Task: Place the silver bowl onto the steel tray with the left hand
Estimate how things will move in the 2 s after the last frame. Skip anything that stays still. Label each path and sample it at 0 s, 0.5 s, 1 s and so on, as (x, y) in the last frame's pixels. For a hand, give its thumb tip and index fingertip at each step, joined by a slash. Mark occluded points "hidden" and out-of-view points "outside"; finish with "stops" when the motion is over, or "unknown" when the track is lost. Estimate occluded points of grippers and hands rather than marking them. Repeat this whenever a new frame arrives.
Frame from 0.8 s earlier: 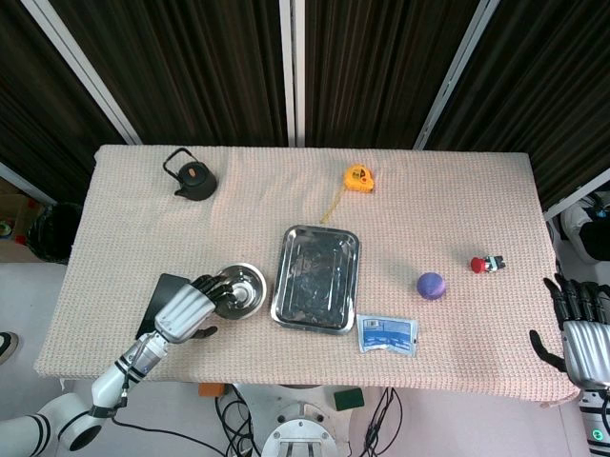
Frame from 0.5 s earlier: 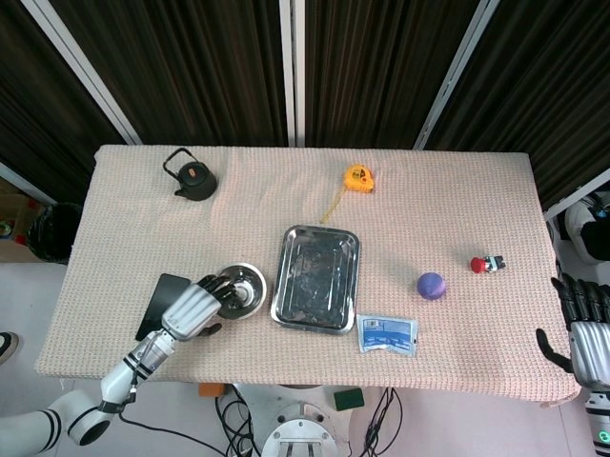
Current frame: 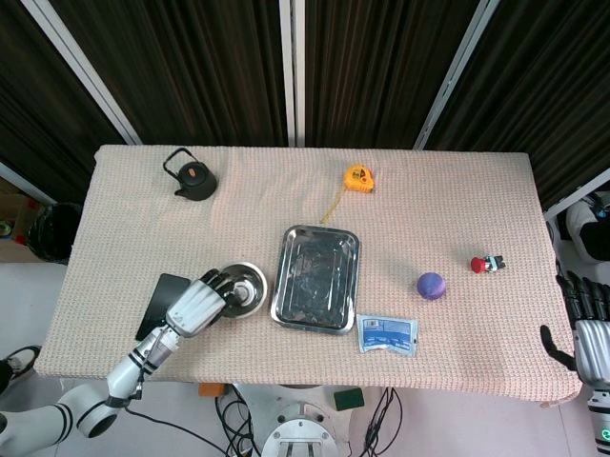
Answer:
silver bowl: (239, 289) (241, 291) (280, 280) (313, 272) (322, 272)
left robot hand: (223, 312)/(235, 291) (228, 308)/(240, 289) (269, 295)/(281, 277) (303, 285)/(317, 267) (306, 288)/(328, 264)
right robot hand: (544, 327)/(559, 276) (548, 326)/(561, 276) (560, 325)/(576, 276) (569, 324)/(588, 275) (570, 324)/(590, 275)

